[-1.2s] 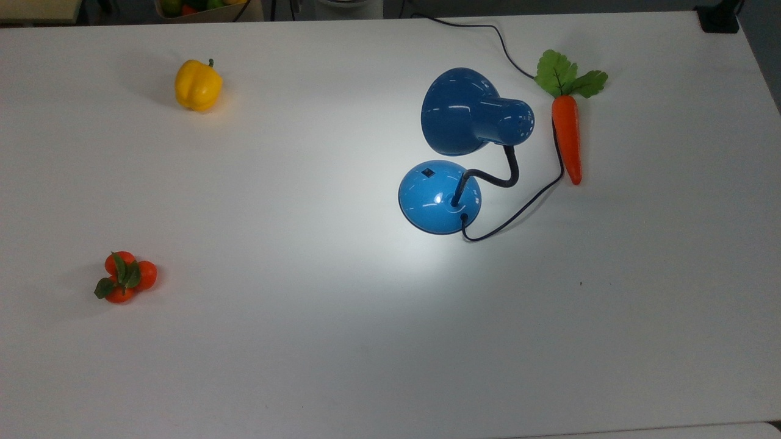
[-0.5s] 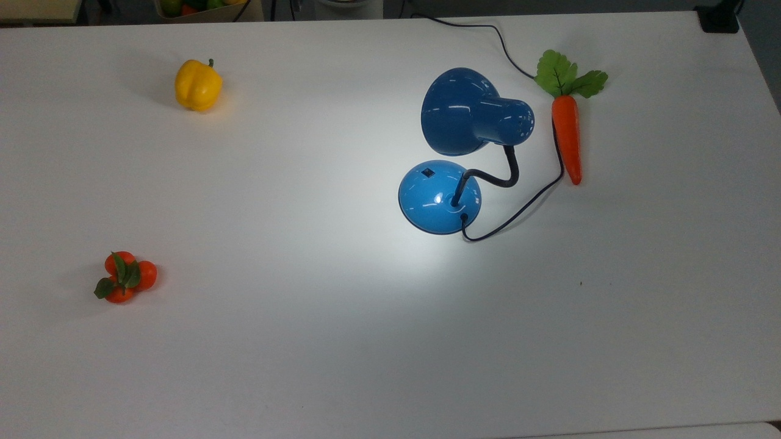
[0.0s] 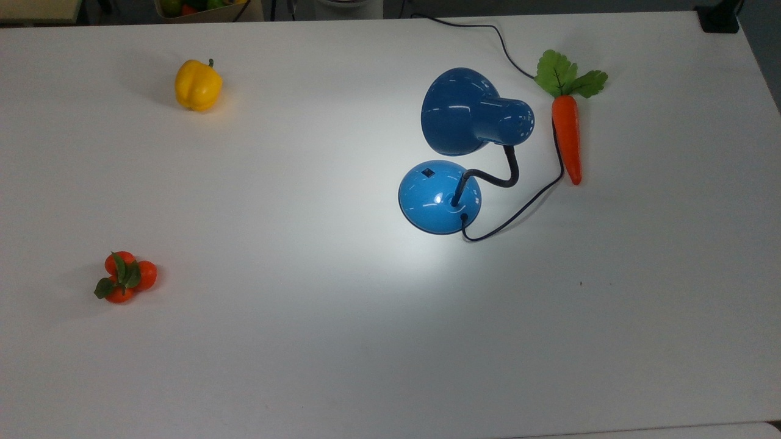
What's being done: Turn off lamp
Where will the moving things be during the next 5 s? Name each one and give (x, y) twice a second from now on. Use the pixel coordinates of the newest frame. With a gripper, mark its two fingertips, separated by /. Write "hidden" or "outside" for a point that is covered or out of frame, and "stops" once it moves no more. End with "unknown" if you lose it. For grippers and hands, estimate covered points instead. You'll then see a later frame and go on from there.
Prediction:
robot gripper: outside (259, 12)/(261, 12) (267, 18)/(270, 18) (312, 48)/(319, 48) (357, 92)/(363, 92) (389, 133)/(394, 133) (405, 152)/(410, 152) (417, 164)/(422, 164) (423, 172)/(428, 172) stops

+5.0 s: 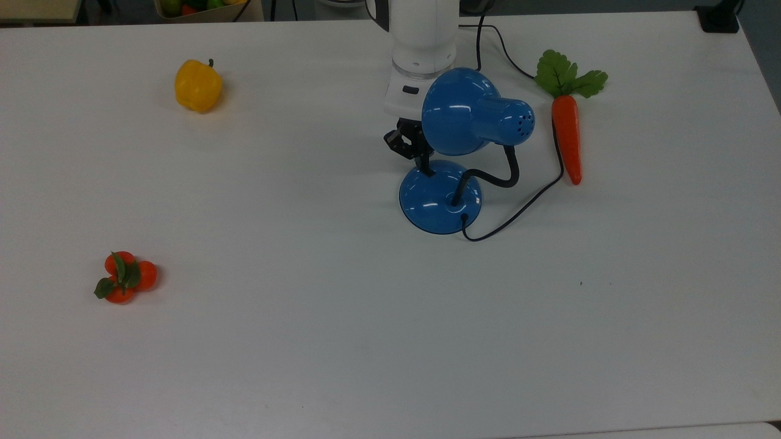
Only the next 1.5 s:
robot gripper: (423, 173)/(428, 173) (407, 142)/(412, 142) (354, 80)/(359, 80) (287, 36)/(303, 37)

